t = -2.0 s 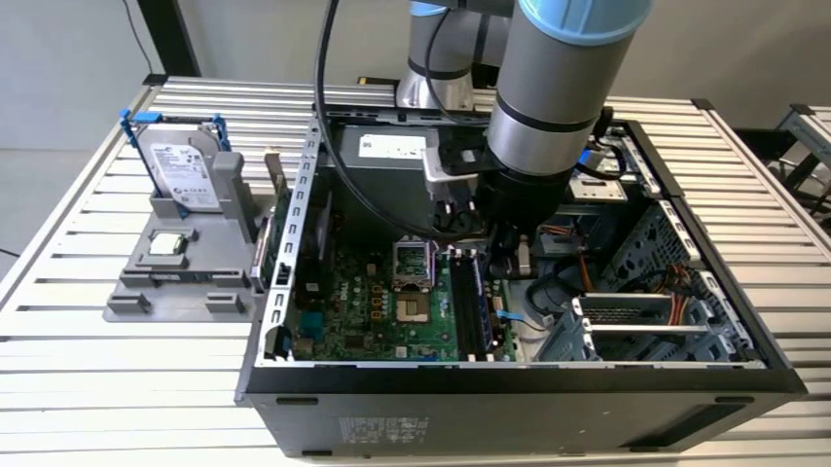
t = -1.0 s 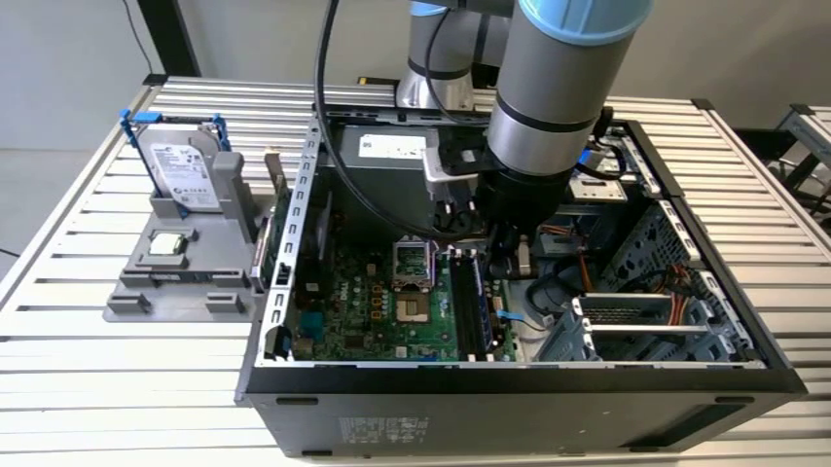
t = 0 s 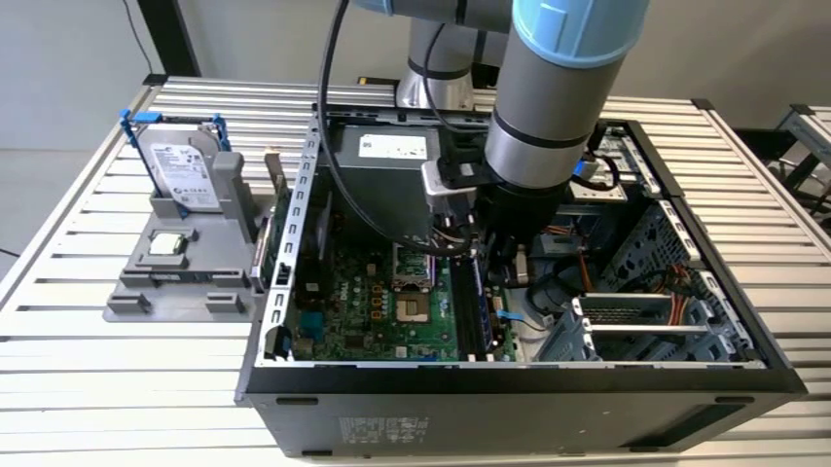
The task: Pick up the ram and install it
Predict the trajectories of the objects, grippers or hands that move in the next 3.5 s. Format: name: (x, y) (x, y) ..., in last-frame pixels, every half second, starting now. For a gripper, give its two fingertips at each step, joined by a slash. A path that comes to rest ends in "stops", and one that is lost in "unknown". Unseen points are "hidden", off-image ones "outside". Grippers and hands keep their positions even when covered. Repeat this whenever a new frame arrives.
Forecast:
gripper: (488, 282)/(488, 282) (488, 284)/(488, 284) (486, 288)/(486, 288) (485, 293)/(485, 293) (485, 291)/(485, 291) (489, 281)/(489, 281) (493, 270)/(493, 270) (497, 261)/(497, 261)

